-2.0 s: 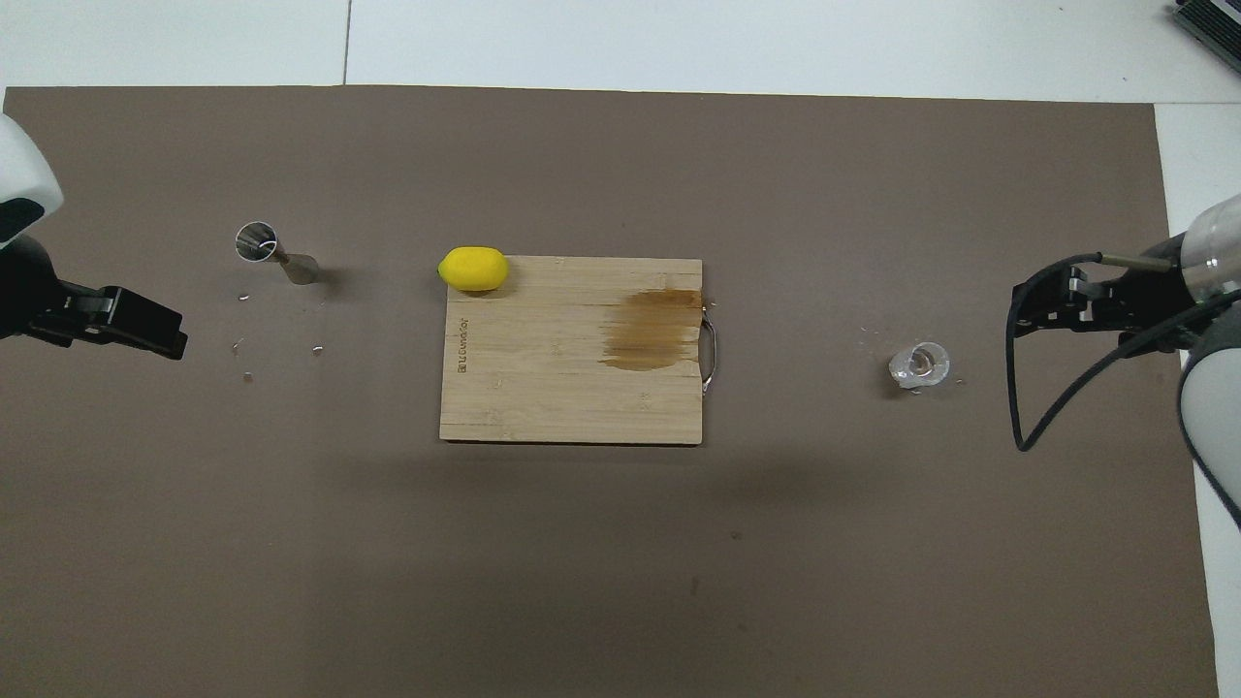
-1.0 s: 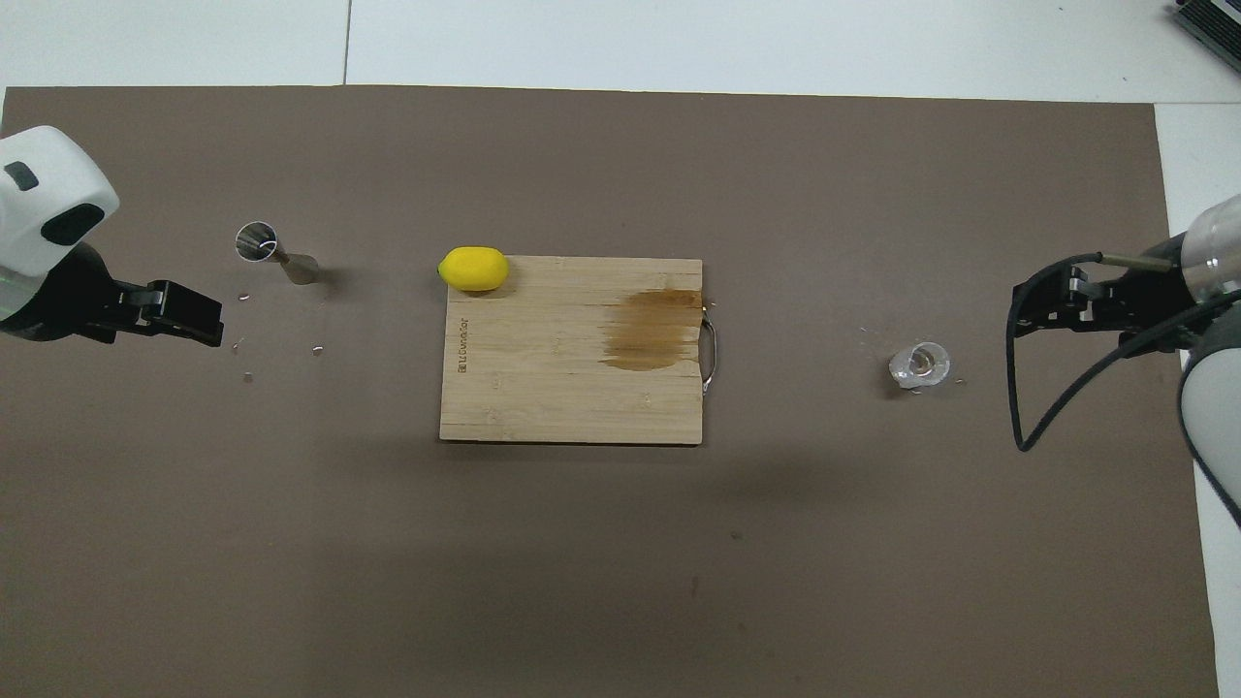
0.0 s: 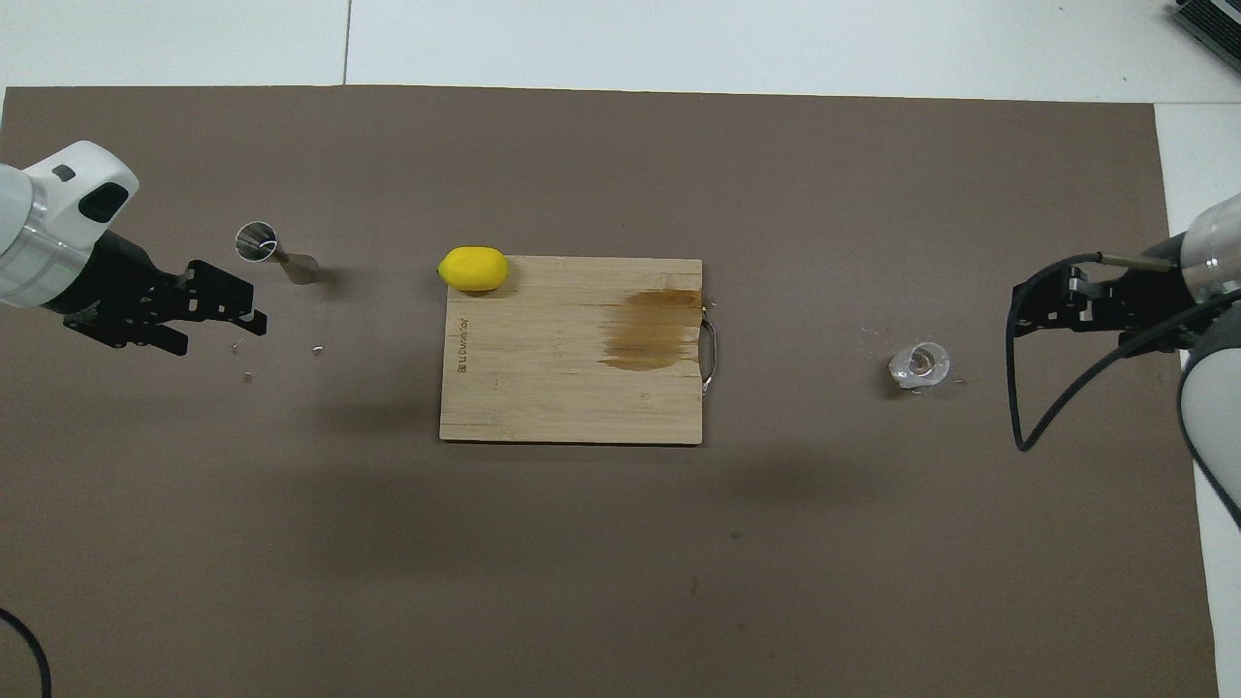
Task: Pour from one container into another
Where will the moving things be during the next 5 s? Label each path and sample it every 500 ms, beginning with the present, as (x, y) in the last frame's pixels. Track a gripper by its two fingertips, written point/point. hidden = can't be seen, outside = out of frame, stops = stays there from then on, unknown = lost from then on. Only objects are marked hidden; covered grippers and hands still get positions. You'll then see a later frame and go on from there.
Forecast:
metal jigger: (277, 254) (277, 254) (277, 254) (277, 254) (277, 254) (277, 254) (277, 255) (277, 255) (285, 251) (345, 212) (483, 227)
robot's left gripper: (257, 324)/(183, 343) (209, 280)/(170, 350) (188, 254)/(188, 333) (197, 239)/(217, 306) (218, 229)/(241, 294) (239, 238)/(261, 301) (247, 222)/(271, 286) (248, 220)/(272, 283) (261, 228)/(274, 263) (329, 184)/(339, 222) (473, 196)/(477, 238)

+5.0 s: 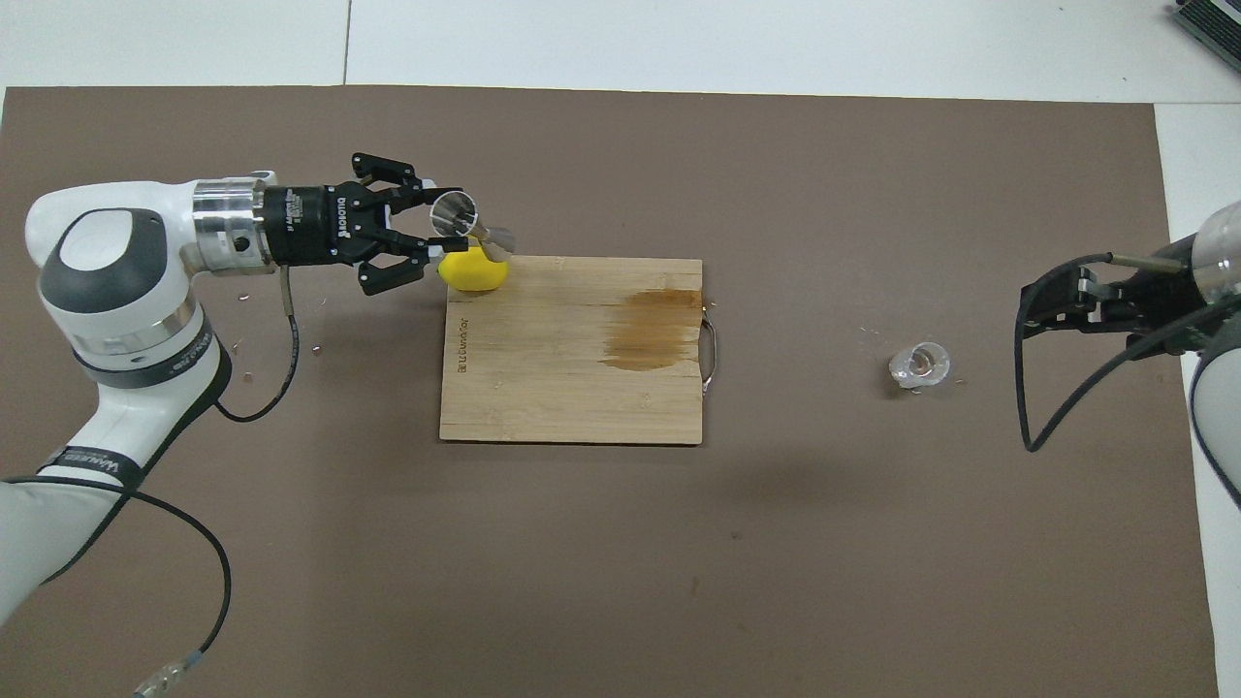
metal jigger: (469, 225) (598, 252) (653, 280) (644, 295) stops
robot's left gripper: (458, 194)/(463, 236) (601, 225)/(608, 266) (658, 260)/(668, 298) (637, 271)/(648, 307) (632, 270)/(645, 312) (618, 245)/(638, 317) (556, 242)/(552, 331) (436, 211)/(409, 296) (318, 215)/(252, 273) (221, 293)/(124, 302) (179, 342)/(72, 334)
robot's right gripper: (1127, 347)/(1024, 327) (1129, 347)/(1026, 327) (1129, 347)/(1027, 327) (1129, 347)/(1026, 327) (1127, 347)/(1028, 316) (1112, 342)/(1028, 284) (1071, 344)/(1019, 271) (1023, 352)/(993, 282) (976, 375)/(952, 310) (949, 389)/(930, 325) (940, 397)/(920, 334)

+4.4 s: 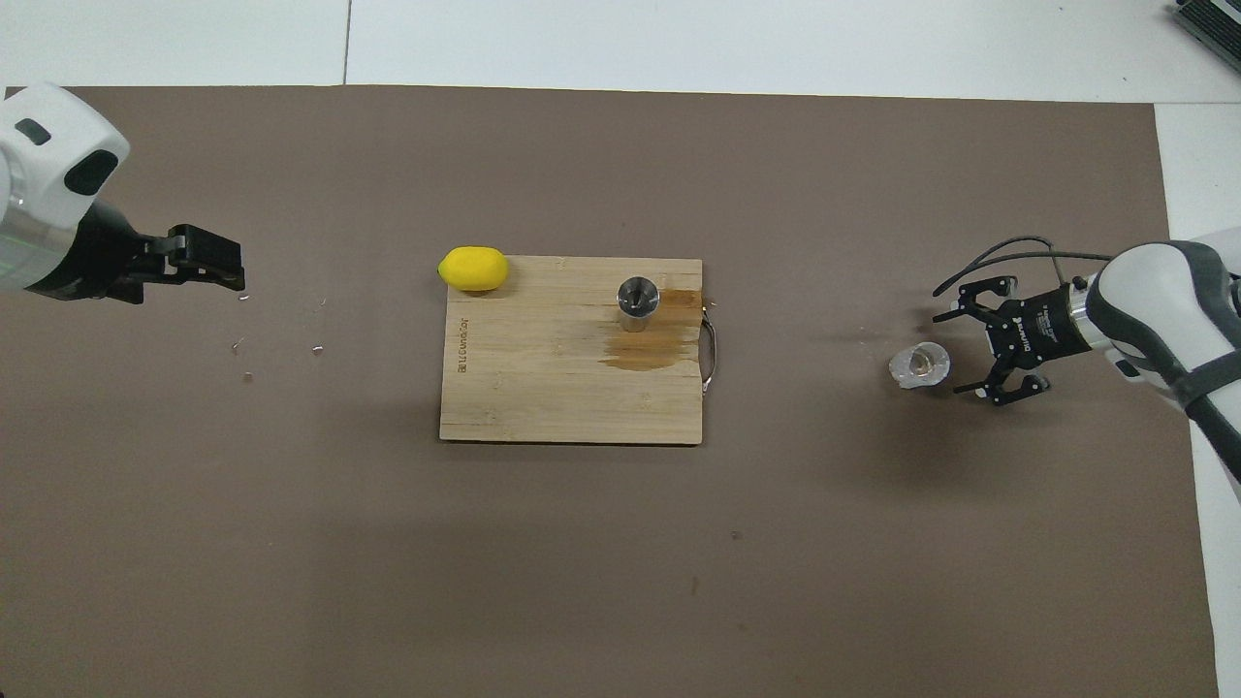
small clear glass: (919, 364) (919, 363) (919, 362) (921, 357) (913, 337) (892, 317) (847, 288) (778, 264) (710, 247) (683, 256) hidden
robot's left gripper: (231, 279)/(136, 291) (185, 341)/(80, 334) (172, 344)/(63, 334) (168, 356)/(56, 344) (145, 351)/(34, 344) stops
robot's right gripper: (955, 386)/(936, 322) (941, 397)/(921, 334) (927, 394)/(906, 331) (916, 376)/(905, 342) (913, 356)/(904, 319) (888, 336)/(881, 297) (848, 318)/(842, 278) (772, 288)/(771, 248) (714, 268)/(713, 228) (696, 281)/(690, 242) (692, 304)/(682, 265)

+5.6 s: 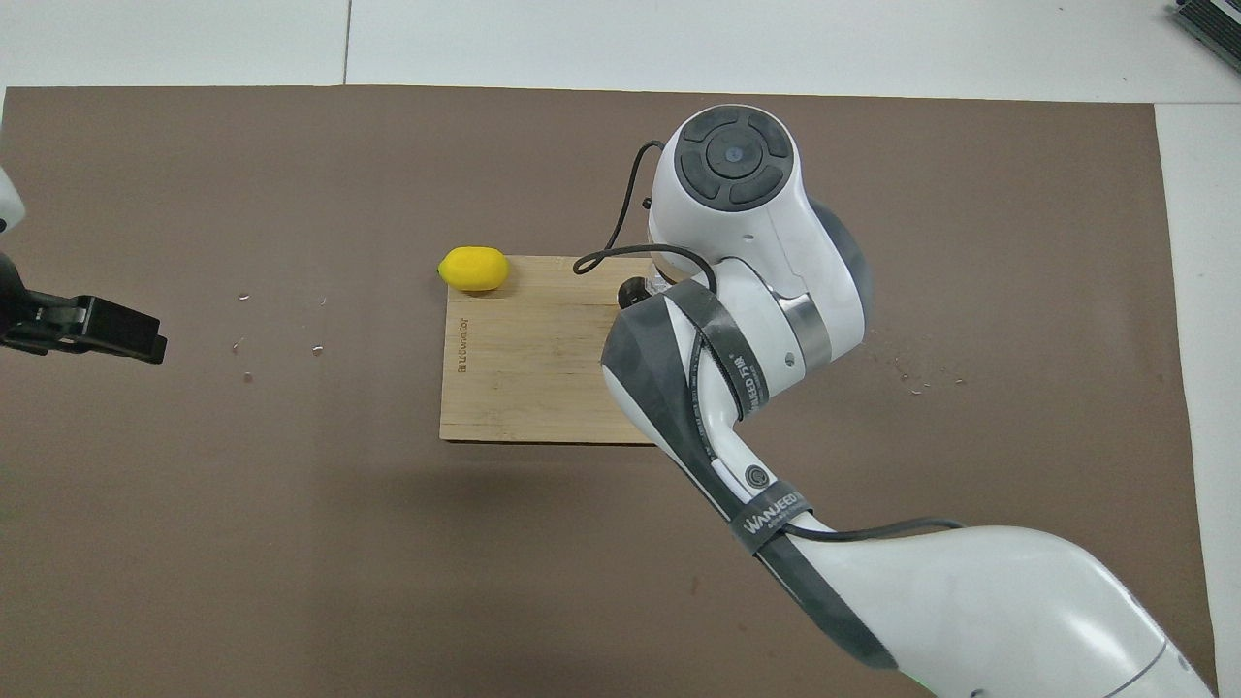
small clear glass: hidden hidden hidden hidden hidden hidden hidden hidden (697, 259) (768, 266) (848, 293)
robot's right gripper: (688, 298)/(676, 259) (692, 292)/(679, 253) (693, 277)/(679, 238) (687, 276)/(672, 237) (686, 280)/(669, 242) (682, 285)/(664, 248) (680, 285)/(663, 247) (684, 284)/(670, 245) (702, 280)/(693, 240) (780, 289)/(773, 250) (841, 320)/(840, 282)

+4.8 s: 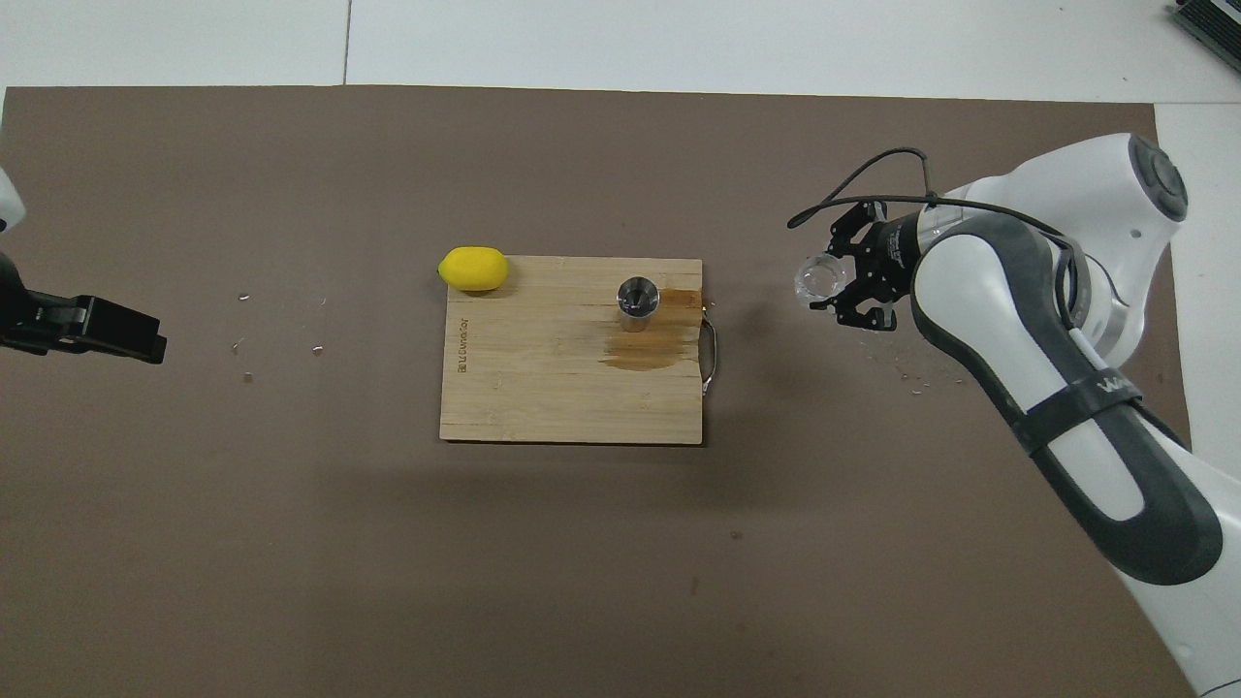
small clear glass: (822, 281) (891, 313) (917, 337) (918, 355) stops
robot's right gripper: (813, 301)/(811, 262) (882, 333)/(882, 296) (917, 357)/(915, 321) (910, 373)/(907, 334) (926, 385)/(920, 319) (972, 394)/(949, 328) (1009, 392)/(960, 339) (998, 378)/(926, 351) (1068, 346)/(980, 324) (1131, 314)/(1027, 294) (1130, 341)/(1026, 325)

